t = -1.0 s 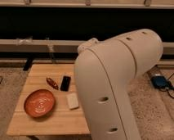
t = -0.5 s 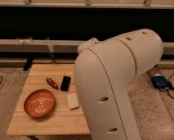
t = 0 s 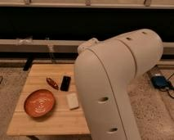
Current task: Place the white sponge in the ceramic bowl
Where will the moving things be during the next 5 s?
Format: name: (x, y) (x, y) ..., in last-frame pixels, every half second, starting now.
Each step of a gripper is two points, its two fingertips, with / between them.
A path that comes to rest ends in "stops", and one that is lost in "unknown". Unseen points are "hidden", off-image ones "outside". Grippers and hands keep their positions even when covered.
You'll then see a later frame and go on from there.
robot's right gripper: (81, 68)/(95, 72) (81, 68)/(95, 72) (81, 68)/(95, 72) (81, 68)/(95, 72) (81, 67)/(95, 72) (78, 69)/(93, 73) (69, 81)/(85, 83) (65, 94)/(80, 93) (65, 98)/(80, 94) (66, 98)/(81, 95) (69, 99)/(78, 97)

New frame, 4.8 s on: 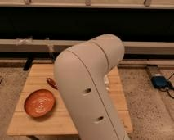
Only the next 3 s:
white sponge: hidden hidden hidden hidden hidden (43, 98) (42, 102)
robot's right gripper: (67, 99)/(80, 95) (72, 99)/(76, 98) (70, 94)/(71, 94) (56, 92)/(58, 92) (42, 96)/(52, 90) (32, 100)/(50, 89) (30, 98)/(48, 88)

